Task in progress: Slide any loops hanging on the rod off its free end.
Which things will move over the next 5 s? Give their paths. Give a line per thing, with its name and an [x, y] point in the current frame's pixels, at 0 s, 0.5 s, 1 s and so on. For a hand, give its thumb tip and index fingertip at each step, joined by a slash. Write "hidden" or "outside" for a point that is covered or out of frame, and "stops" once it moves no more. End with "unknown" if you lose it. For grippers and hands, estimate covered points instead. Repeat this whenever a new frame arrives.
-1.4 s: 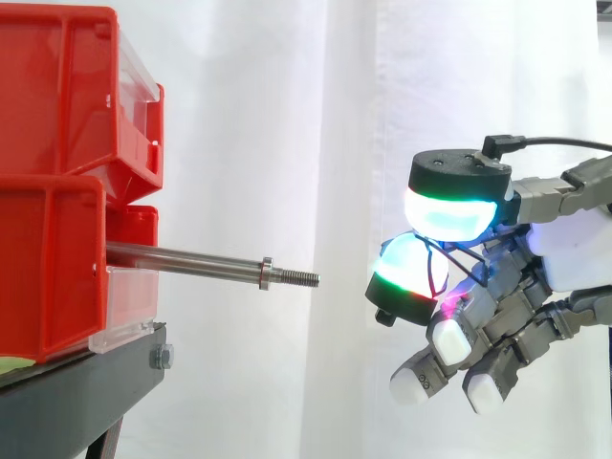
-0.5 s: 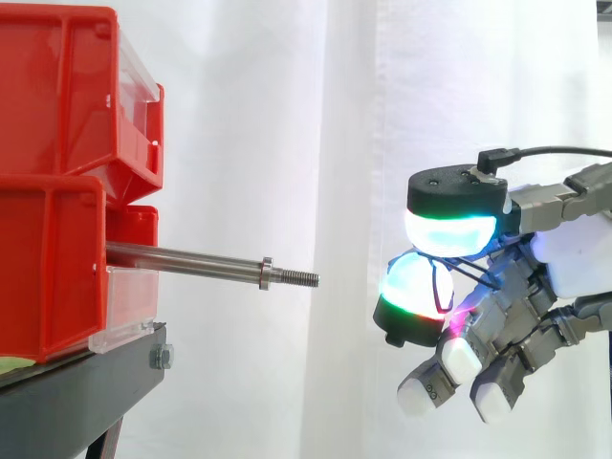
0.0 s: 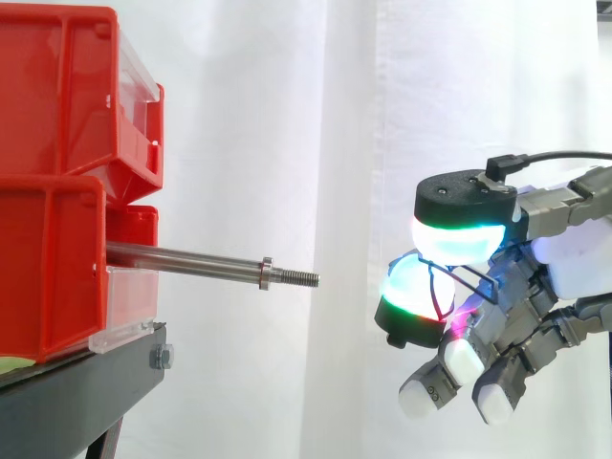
large black rectangular loop: [460, 273] [465, 275] [470, 276] [474, 274] [478, 271] [483, 268] [488, 264] [489, 263] [488, 265] [490, 271] [497, 259]
small black rectangular loop: [442, 288] [450, 287] [459, 287] [462, 281] [461, 272] [466, 270] [471, 268] [471, 270] [471, 273] [472, 273] [478, 257]
robot hand with glowing fingertips: [439, 257]/[422, 264] [444, 259]/[428, 267] [448, 260]/[434, 270] [453, 252]/[438, 263] [456, 237]/[439, 251] [458, 240]/[440, 249] [458, 239]/[446, 249] [455, 242]/[446, 254] [453, 246]/[445, 259] [458, 247]/[446, 258] [469, 232]/[453, 242]

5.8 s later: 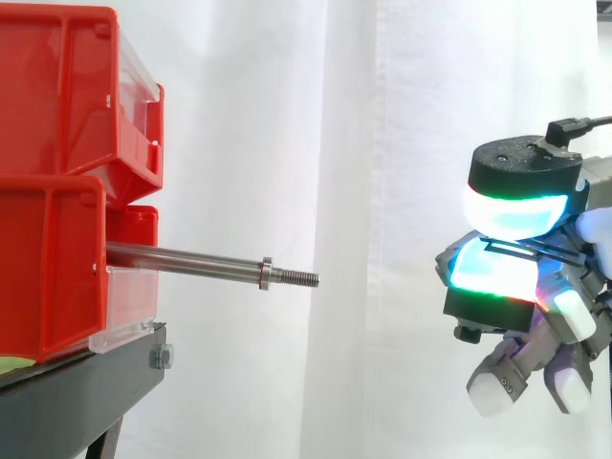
large black rectangular loop: [533, 249] [534, 246] [544, 242] [541, 249] [521, 261] [507, 261] [503, 261] [504, 265] [506, 273] [510, 276] [510, 278]
small black rectangular loop: [514, 249] [518, 248] [525, 243] [521, 247] [505, 264] [493, 261] [489, 260] [483, 263] [485, 265] [491, 264] [491, 265]
robot hand with glowing fingertips: [496, 232]/[488, 245] [499, 232]/[494, 246] [506, 212]/[503, 240] [510, 231]/[502, 242] [494, 246]/[491, 259] [489, 250]/[481, 263] [494, 256]/[477, 264] [517, 269]/[471, 257] [513, 263]/[469, 256] [493, 238]/[469, 254] [492, 242]/[468, 254]

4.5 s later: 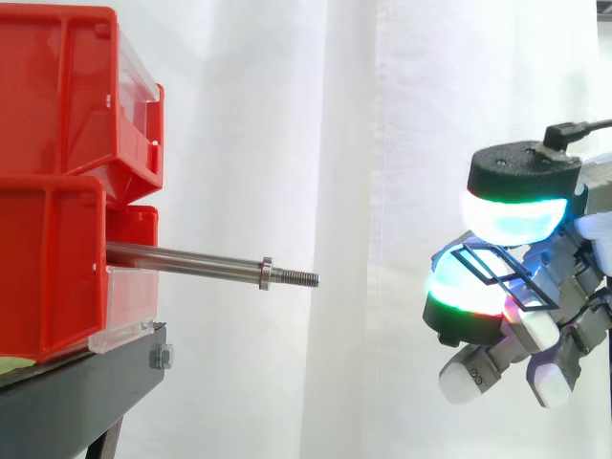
large black rectangular loop: [510, 276] [510, 278] [511, 279] [525, 297] [546, 361] hidden hidden hidden hidden hidden hidden
small black rectangular loop: [491, 264] [491, 265] [491, 266] [490, 265] [498, 259] [500, 251] [498, 247] [507, 265] [546, 355] [557, 368] [557, 367]
robot hand with glowing fingertips: [493, 238]/[469, 254] [492, 242]/[468, 254] [491, 247]/[467, 254] [495, 232]/[467, 252] [488, 239]/[473, 249] [488, 237]/[474, 247] [488, 230]/[471, 239] [497, 247]/[479, 255] [536, 333]/[516, 337] [549, 349]/[527, 351] [549, 348]/[527, 350]

